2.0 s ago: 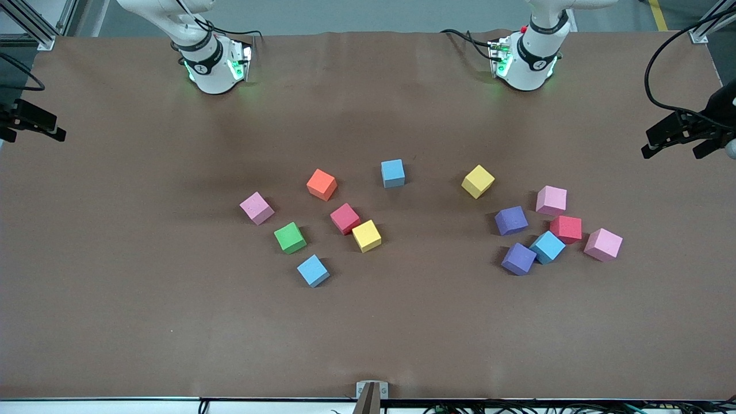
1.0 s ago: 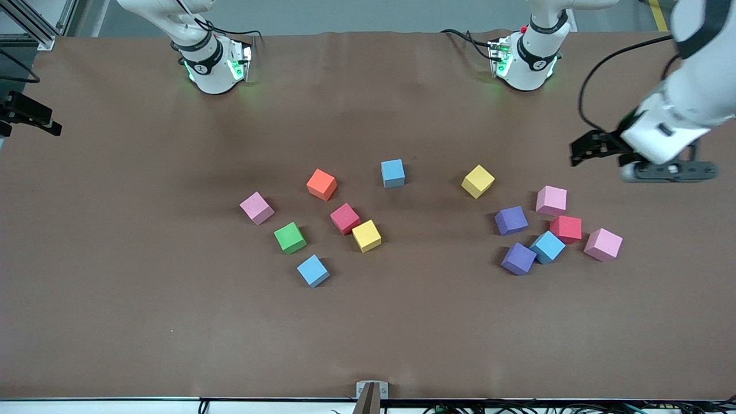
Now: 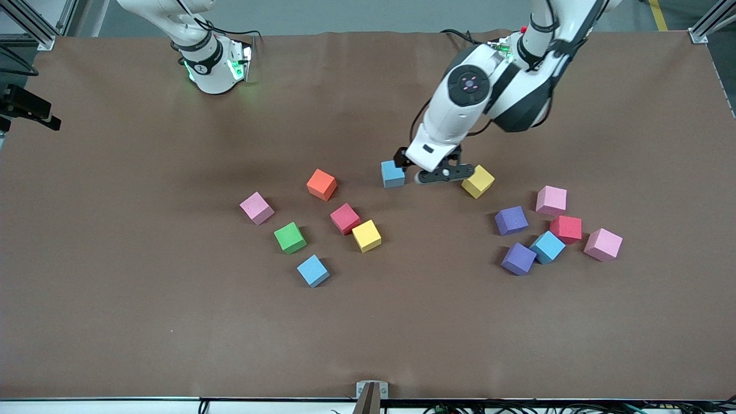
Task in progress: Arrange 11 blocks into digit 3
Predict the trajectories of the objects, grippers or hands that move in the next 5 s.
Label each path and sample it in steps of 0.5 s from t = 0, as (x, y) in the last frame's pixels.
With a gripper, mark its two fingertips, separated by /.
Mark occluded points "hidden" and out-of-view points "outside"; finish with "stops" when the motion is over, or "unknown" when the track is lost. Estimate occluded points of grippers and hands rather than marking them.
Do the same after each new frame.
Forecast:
light blue cube: (393, 174) (393, 174) hidden hidden (387, 170) (373, 161) (368, 162) (367, 162) (367, 162) hidden (367, 162)
robot's left gripper: (405, 169)/(438, 164) (383, 171)/(412, 165) (379, 175)/(408, 170) (380, 174)/(403, 169) (377, 167)/(394, 166) (364, 157)/(381, 157) (359, 160)/(376, 160) (358, 159)/(376, 160) (351, 161)/(380, 162) (368, 170)/(398, 170) (412, 193)/(443, 184)

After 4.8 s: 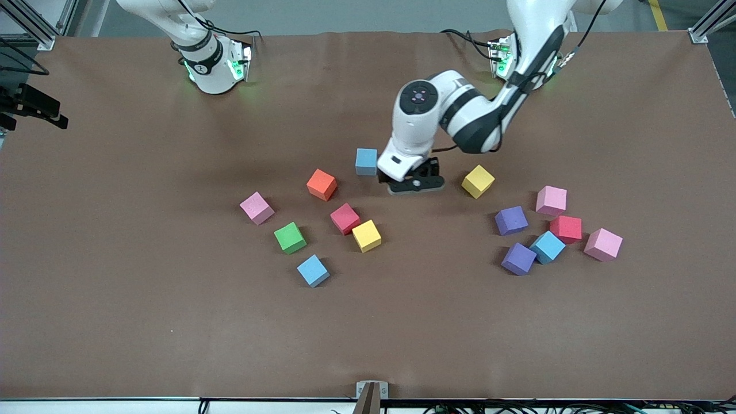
yellow cube: (478, 182) (478, 182) (478, 182) (478, 182) (478, 182) (478, 182) (470, 183) (446, 178) (418, 172) (398, 169) (392, 170)
robot's left gripper: (391, 186)/(423, 182) (440, 195)/(467, 179) (462, 189)/(486, 171) (471, 188)/(493, 170) (475, 187)/(496, 169) (468, 192)/(487, 173) (469, 190)/(480, 178) (443, 186)/(449, 171) (415, 179)/(416, 163) (396, 177)/(397, 161) (390, 179)/(391, 164)
robot's right gripper: (17, 126)/(65, 125) (17, 126)/(65, 124) (16, 125)/(64, 123) (18, 125)/(67, 123) (19, 125)/(68, 123) (21, 124)/(70, 122) (18, 121)/(67, 119) (16, 116)/(64, 113) (23, 132)/(69, 130) (60, 188)/(102, 188) (147, 193)/(184, 207)

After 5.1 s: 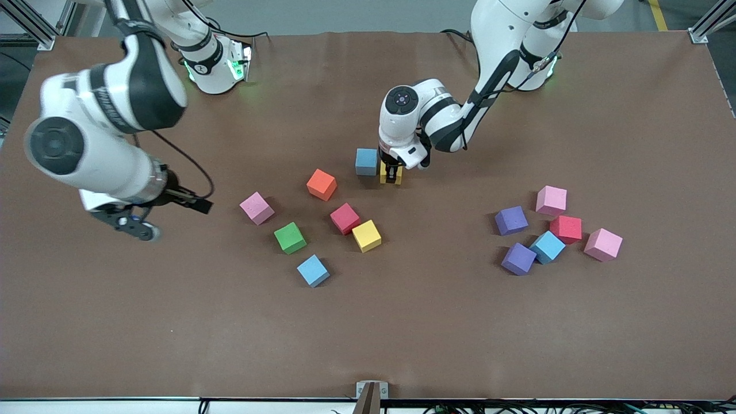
orange cube: (322, 185) (322, 185) (322, 185) (322, 185) (322, 185) (322, 185) (324, 183) (329, 176) (334, 169) (336, 167) (340, 164)
robot's left gripper: (390, 179)/(391, 164) (386, 175)/(387, 160) (385, 174)/(386, 158) (387, 177)/(390, 152) (389, 174)/(392, 148) (400, 177)/(408, 151) (424, 188)/(447, 168) (451, 188)/(483, 181) (495, 201)/(529, 195) (504, 213)/(534, 206) (499, 213)/(528, 206)
robot's right gripper: (173, 190)/(208, 206) (246, 184)/(274, 201) (291, 176)/(316, 190) (303, 179)/(327, 192) (308, 181)/(330, 193) (313, 184)/(327, 191) (315, 179)/(325, 191) (325, 170)/(329, 186) (329, 160)/(330, 175) (332, 159)/(331, 174) (337, 156)/(337, 171)

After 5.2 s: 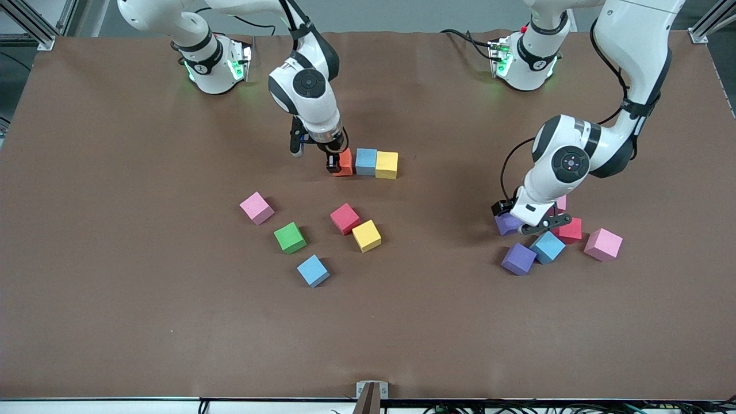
purple cube: (512, 221) (512, 221) (514, 222) (518, 225) (528, 238) (526, 244) stops
purple cube: (519, 259) (519, 259) (519, 259) (519, 259) (523, 267) (523, 273) stops
robot's left gripper: (500, 214)/(529, 206) (497, 219)/(526, 211) (503, 222)/(530, 214) (507, 225)/(525, 220) (517, 238)/(536, 230) (515, 248)/(533, 240) stops

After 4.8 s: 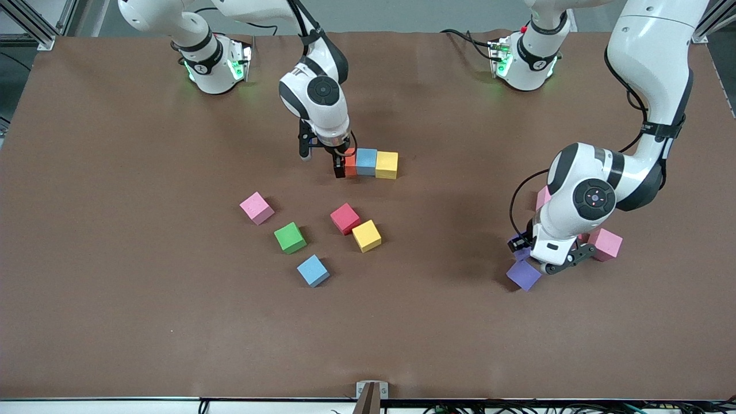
green cube: (291, 238) (291, 238) (291, 238) (291, 238) (291, 238) (291, 238) (291, 238) (294, 234) (312, 222) (325, 212) (336, 202)
red cube: (345, 219) (345, 219) (345, 219) (345, 219) (345, 219) (345, 219) (345, 219) (345, 219) (346, 218) (351, 217) (359, 213)
robot's right gripper: (341, 148)/(342, 174) (328, 148)/(332, 175) (299, 168)/(312, 195) (276, 205)/(289, 232) (272, 219)/(286, 245) (277, 223)/(291, 248) (282, 228)/(293, 248) (284, 231)/(298, 242) (303, 220)/(320, 225) (319, 210)/(337, 213) (328, 204)/(346, 205)

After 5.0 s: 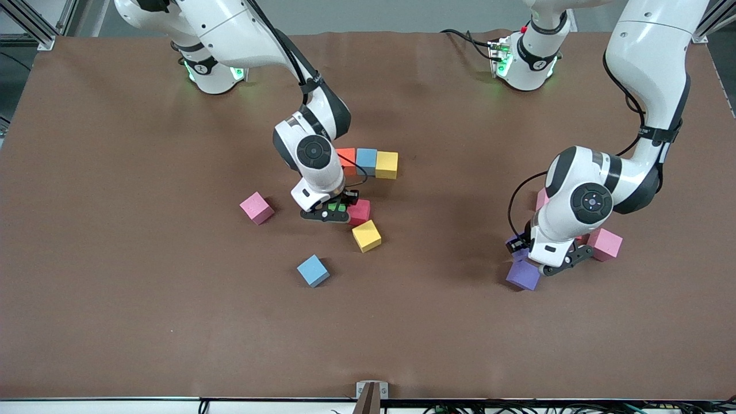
green cube: (336, 202) (338, 191) (340, 184) (342, 181) stops
robot's right gripper: (328, 204)/(346, 205) (330, 195)/(348, 195) (331, 189)/(349, 189) (334, 187)/(351, 187) stops

